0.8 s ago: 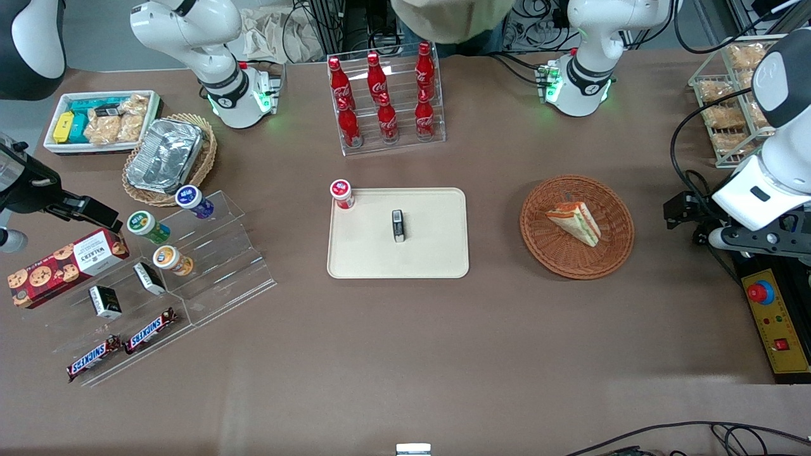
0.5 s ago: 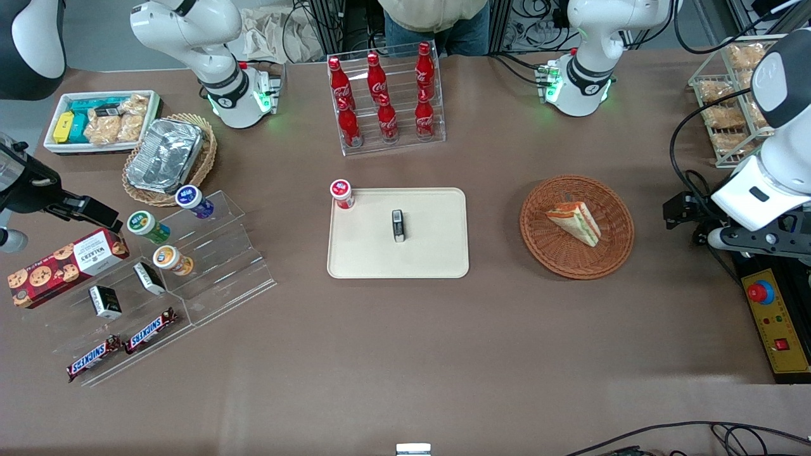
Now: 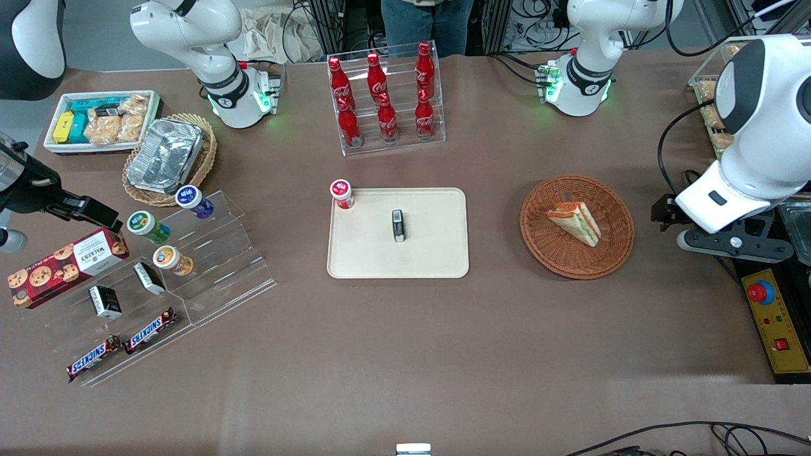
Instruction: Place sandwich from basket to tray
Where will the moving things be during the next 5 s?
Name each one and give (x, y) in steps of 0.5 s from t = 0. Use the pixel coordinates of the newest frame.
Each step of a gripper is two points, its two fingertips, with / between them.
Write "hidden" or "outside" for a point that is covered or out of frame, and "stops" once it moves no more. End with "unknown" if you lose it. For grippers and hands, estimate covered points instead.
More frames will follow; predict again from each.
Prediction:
wrapped triangular sandwich: (575, 222) (575, 222) (575, 222) (575, 222) (575, 222) (575, 222) (575, 222) (587, 224) (601, 226) (620, 218) (614, 216)
gripper: (663, 227)/(718, 234) (658, 211)/(706, 216) (637, 215)/(679, 211) (611, 208)/(645, 195) (587, 218)/(609, 196) (573, 228)/(593, 204) (561, 230)/(579, 209) (569, 226)/(574, 221) (596, 220)/(601, 216) (623, 203)/(630, 200) (622, 203)/(629, 201)

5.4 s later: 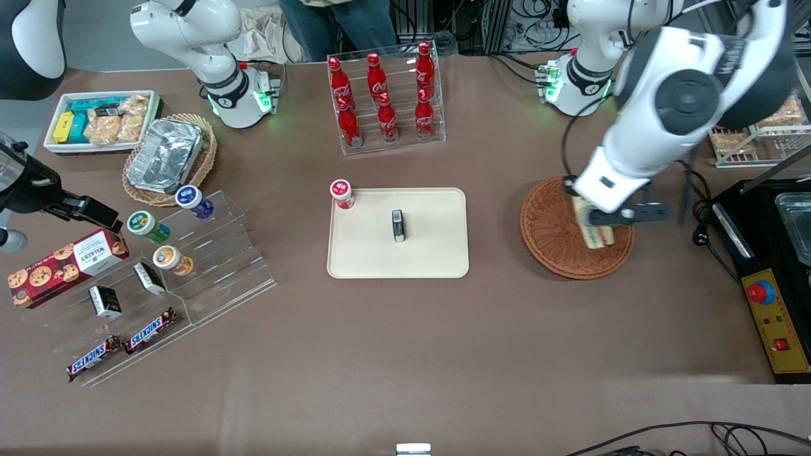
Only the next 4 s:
wrapped triangular sandwich: (590, 218) (524, 223) (470, 237) (447, 246) stops
gripper: (583, 197)/(591, 196) (517, 199)/(524, 199) (463, 217)/(469, 218) (442, 229)/(447, 230) (438, 227)/(452, 229) (461, 227)/(497, 230) (548, 231)/(590, 234) (622, 231)/(672, 233) (648, 204)/(699, 207)

